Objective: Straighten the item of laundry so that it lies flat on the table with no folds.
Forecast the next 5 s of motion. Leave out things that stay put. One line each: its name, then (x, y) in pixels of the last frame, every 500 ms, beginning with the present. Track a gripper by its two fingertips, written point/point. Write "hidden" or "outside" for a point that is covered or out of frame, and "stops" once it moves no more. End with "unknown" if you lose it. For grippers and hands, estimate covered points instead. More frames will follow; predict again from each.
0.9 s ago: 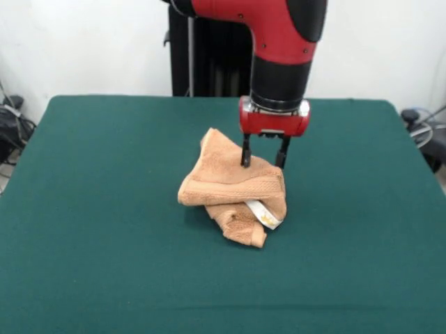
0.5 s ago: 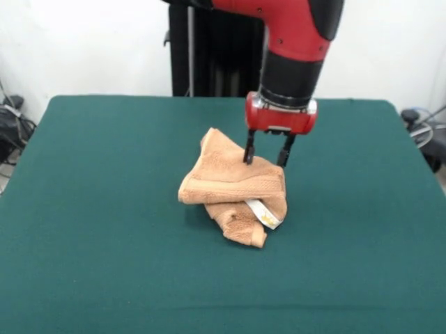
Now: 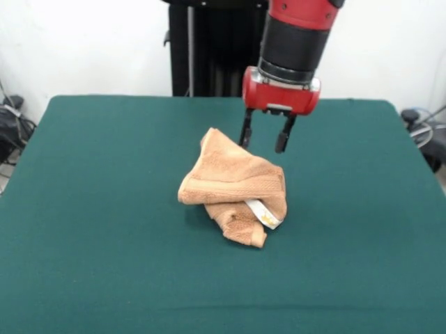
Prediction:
gripper: (275, 150)/(249, 147) (257, 150)/(230, 146) (220, 156)/(194, 152) (208, 179)/(183, 175) (220, 193)/(195, 191) (214, 198)/(199, 196) (213, 201)/(213, 201) (213, 201)/(213, 201) (213, 201)/(213, 201) (214, 201)/(200, 200) (216, 201)/(195, 199)

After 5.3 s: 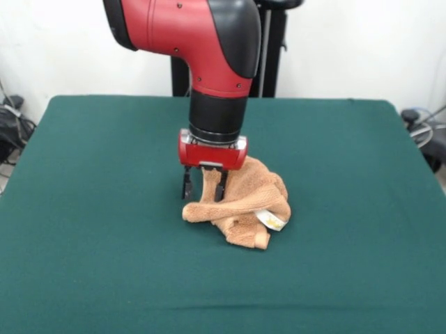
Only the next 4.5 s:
peach towel: (238, 194) (238, 194) (238, 194) (248, 196) (262, 200) (271, 202) (275, 203) (280, 204) (281, 207) (277, 212)
gripper: (216, 201)/(192, 199) (215, 202)/(191, 200) (216, 202)/(192, 200) (224, 202)/(200, 201) (248, 208)/(223, 208) (261, 210)/(236, 210) (268, 210)/(242, 211) (278, 211)/(253, 212) (278, 226)/(253, 227) (270, 247)/(244, 248)

